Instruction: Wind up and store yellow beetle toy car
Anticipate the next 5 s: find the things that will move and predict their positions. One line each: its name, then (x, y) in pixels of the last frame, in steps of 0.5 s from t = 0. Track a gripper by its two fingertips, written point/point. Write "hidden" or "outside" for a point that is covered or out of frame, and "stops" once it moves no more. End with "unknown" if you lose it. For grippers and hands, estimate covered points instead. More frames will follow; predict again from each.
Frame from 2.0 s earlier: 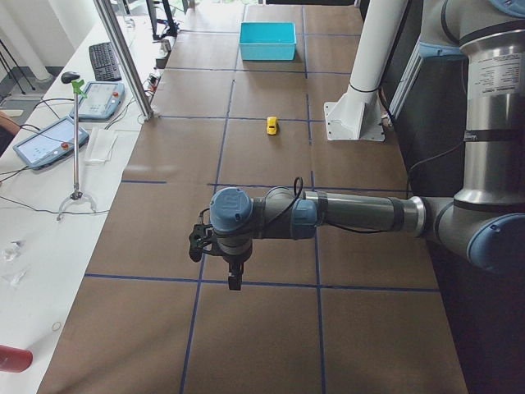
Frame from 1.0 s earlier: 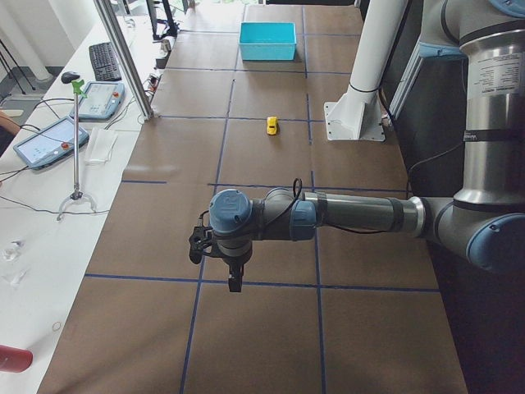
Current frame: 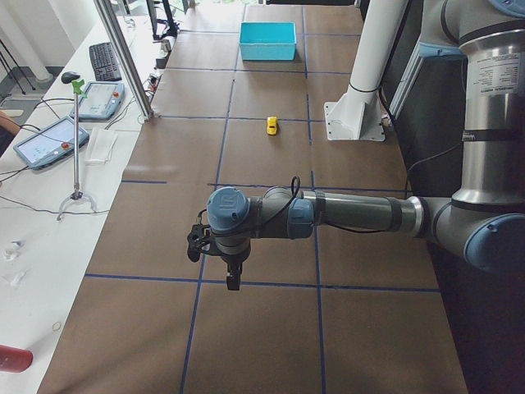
robot's left gripper: (236, 284)/(239, 253) (227, 265)/(233, 236) (208, 189)/(221, 170) (218, 149)/(236, 137) (237, 131)/(257, 127) (251, 121)/(271, 121) (255, 120)/(274, 120) (261, 121)/(279, 121) (261, 124)/(279, 123) (260, 124)/(278, 123) (265, 125)/(282, 123)

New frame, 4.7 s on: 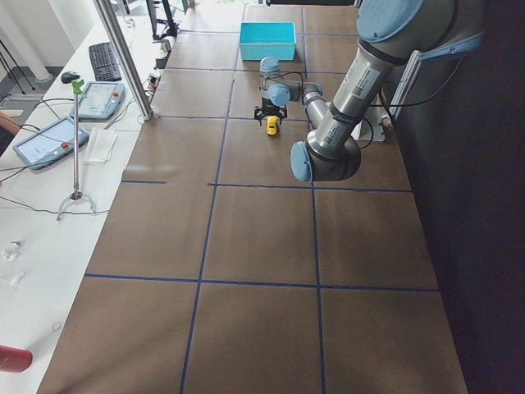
robot's left gripper: (262, 124)/(280, 123) (266, 125)/(283, 123) (267, 124)/(282, 123) (270, 123)/(280, 122) (268, 120)/(276, 120) (264, 118)/(272, 118) (263, 118)/(271, 118) (261, 117)/(270, 117) (260, 118)/(269, 119) (260, 120)/(268, 121) (260, 123)/(269, 124)

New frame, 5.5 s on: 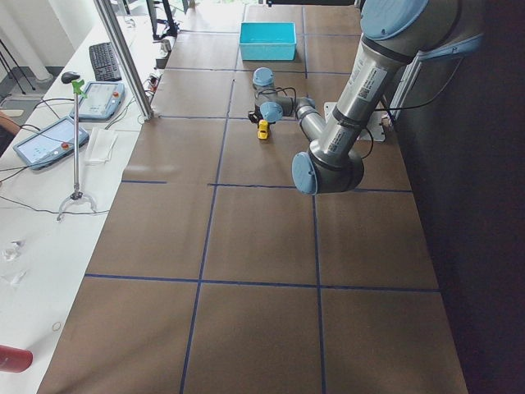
yellow beetle toy car: (262, 130) (263, 134) (264, 137) (263, 142) (263, 149) (265, 130) (267, 111) (268, 96) (268, 88) (268, 79) (268, 74)
robot's left gripper: (259, 126)/(268, 127) (260, 130)/(269, 130) (261, 134)/(270, 134) (261, 139)/(270, 139) (260, 146)/(270, 147) (256, 150)/(272, 150) (253, 149)/(272, 150) (247, 147)/(267, 147) (241, 149)/(262, 146) (229, 159)/(250, 151) (214, 177)/(232, 163)

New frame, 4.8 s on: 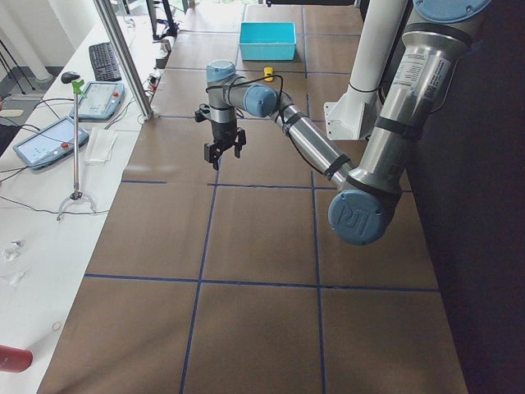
robot's left gripper: (217, 170)/(237, 159) (215, 200)/(229, 181) (230, 244)/(239, 219) (245, 279)/(252, 250) (250, 300)/(257, 270) (251, 304)/(256, 273) (249, 295)/(253, 264) (248, 293)/(252, 262) (246, 302)/(250, 271) (244, 303)/(249, 272) (244, 297)/(248, 266)
robot's right gripper: (269, 4)/outside (263, 7)/(260, 0) (255, 23)/(248, 16) (250, 30)/(240, 24) (259, 39)/(245, 34) (260, 43)/(244, 39) (267, 52)/(250, 49) (275, 62)/(259, 61) (276, 65)/(260, 65) (277, 69)/(262, 69) (275, 71)/(264, 72)

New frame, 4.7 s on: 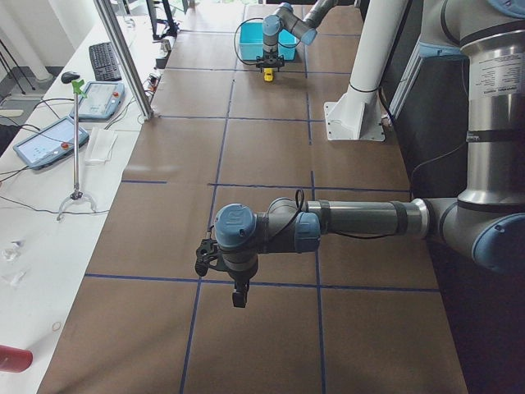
yellow beetle toy car: (268, 74) (267, 71) (267, 69) (267, 49) (269, 34) (274, 32) (276, 41) stops
robot's right gripper: (277, 70)/(262, 70) (274, 72)/(265, 72) (270, 67)/(262, 67) (269, 48)/(261, 47) (273, 32)/(265, 31) (278, 30)/(270, 30) (279, 32)/(269, 32) (281, 30)/(266, 29) (276, 18)/(263, 15) (273, 2)/outside outside

